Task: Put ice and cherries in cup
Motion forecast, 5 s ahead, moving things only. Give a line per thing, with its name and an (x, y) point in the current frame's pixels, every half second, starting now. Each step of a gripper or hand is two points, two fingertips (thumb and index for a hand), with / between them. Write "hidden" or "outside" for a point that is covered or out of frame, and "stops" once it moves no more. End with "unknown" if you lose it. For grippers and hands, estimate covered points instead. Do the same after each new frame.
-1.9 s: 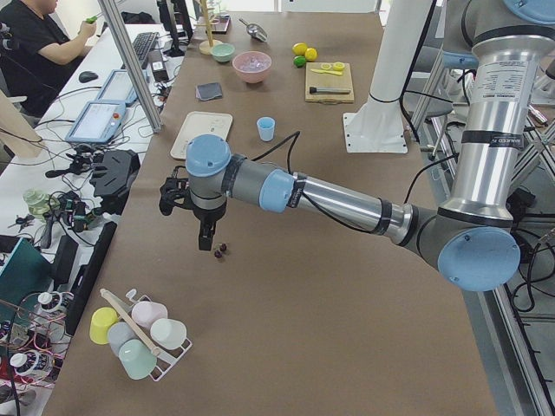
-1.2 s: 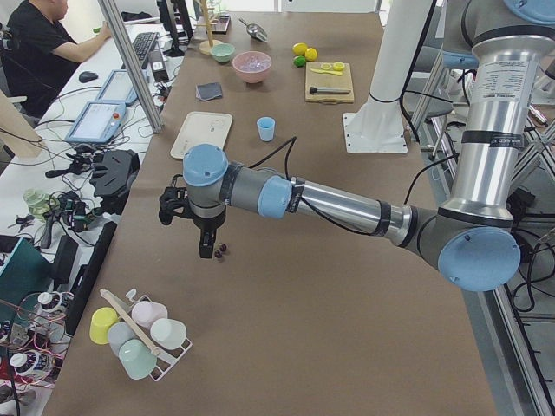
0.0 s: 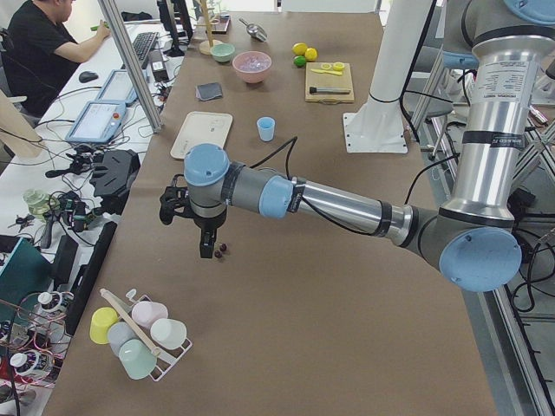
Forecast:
robot's right gripper: (282, 7)/(281, 1) (268, 37)/(263, 30) (266, 58)/(258, 50) (263, 67)/(255, 58) (261, 70)/(255, 63) (258, 67)/(257, 65) (255, 64)/(253, 62) (254, 90)/(254, 87) (259, 115)/(260, 112) (262, 117)/(262, 114) (267, 113)/(267, 103)

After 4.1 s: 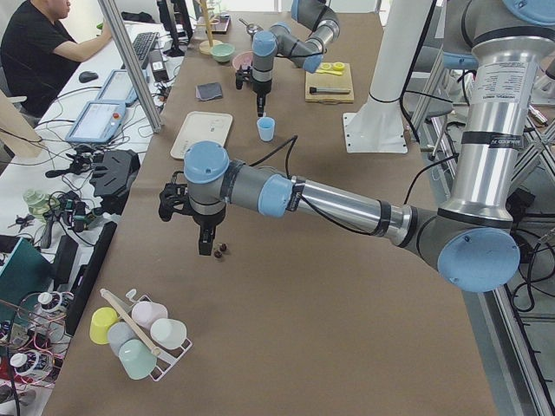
robot's right gripper: (260, 117)/(261, 114) (262, 118)/(263, 113) (268, 107)/(268, 97) (264, 80)/(261, 68) (254, 68)/(250, 58) (253, 69)/(249, 59) (255, 72)/(252, 64) (256, 72)/(253, 66) (256, 72)/(254, 67) (255, 71)/(254, 68) (252, 66)/(251, 64)

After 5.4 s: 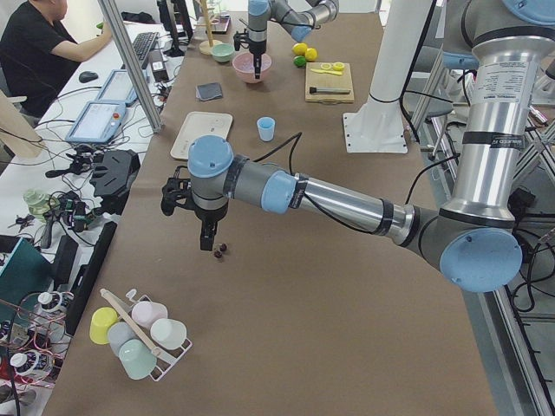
robot's right gripper: (257, 77)/(257, 74) (264, 108)/(265, 105) (266, 115)/(266, 112) (267, 117)/(269, 109) (270, 99)/(270, 87) (265, 79)/(262, 67) (262, 64)/(257, 53) (260, 63)/(254, 51) (262, 64)/(256, 52) (263, 65)/(259, 56) (264, 65)/(259, 57)

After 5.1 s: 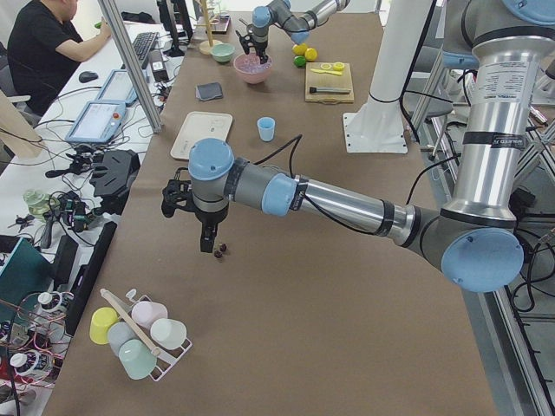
robot's right gripper: (263, 65)/(259, 57) (262, 65)/(258, 57) (261, 64)/(257, 56) (261, 65)/(257, 57) (261, 67)/(258, 58) (262, 66)/(258, 58) (260, 64)/(258, 59) (256, 61)/(253, 55) (253, 62)/(252, 55) (249, 64)/(253, 60) (244, 70)/(250, 68)

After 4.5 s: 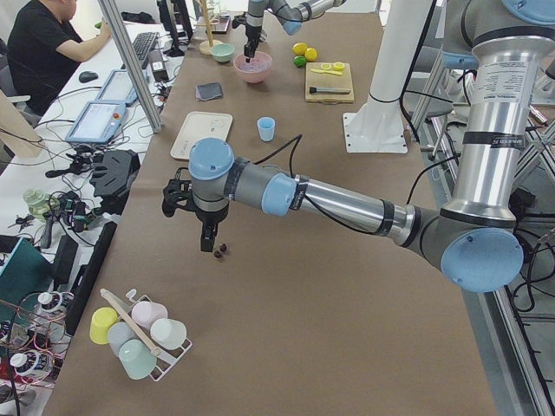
clear ice cube: (252, 68) (252, 68) (252, 68) (252, 68) (253, 70) (253, 71) (254, 72) (251, 68) (247, 63) (250, 70) (258, 92)
robot's right gripper: (248, 65)/(253, 60) (244, 70)/(250, 68) (245, 71)/(252, 69) (250, 72)/(256, 71) (253, 74)/(258, 73) (254, 75)/(259, 73) (254, 75)/(259, 74) (256, 75)/(258, 74) (252, 64)/(254, 64) (248, 75)/(251, 73) (259, 107)/(262, 105)

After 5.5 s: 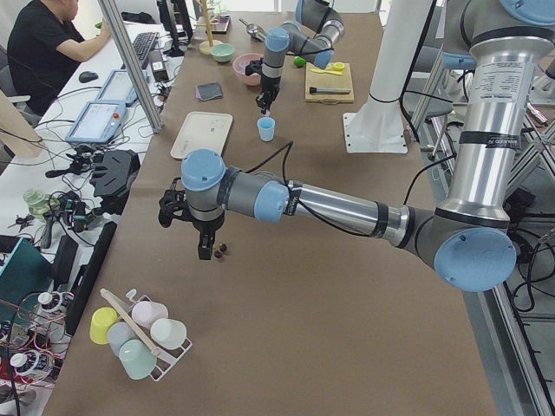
human hand on the left: (104, 22)/(109, 23) (96, 28)/(102, 29) (87, 34)/(94, 36) (88, 37)/(94, 39) (96, 37)/(103, 39) (100, 37)/(107, 39) stops
human hand on the right: outside outside (84, 52)/(90, 49) (71, 38)/(73, 37) (47, 13)/(41, 14) (41, 4)/(32, 4) (46, 6)/(40, 2) (48, 7)/(43, 2) stops
robot's left gripper: (208, 255)/(213, 225) (207, 256)/(212, 226) (203, 250)/(209, 221) (195, 239)/(203, 211) (194, 239)/(203, 211) (200, 240)/(209, 214) (203, 251)/(212, 227) (198, 256)/(206, 232) (202, 255)/(210, 232) (209, 256)/(219, 235) (211, 258)/(221, 239)
robot's right gripper: (264, 115)/(267, 112) (263, 114)/(270, 108) (264, 83)/(270, 74) (247, 40)/(248, 32) outside outside outside (282, 4)/outside stops

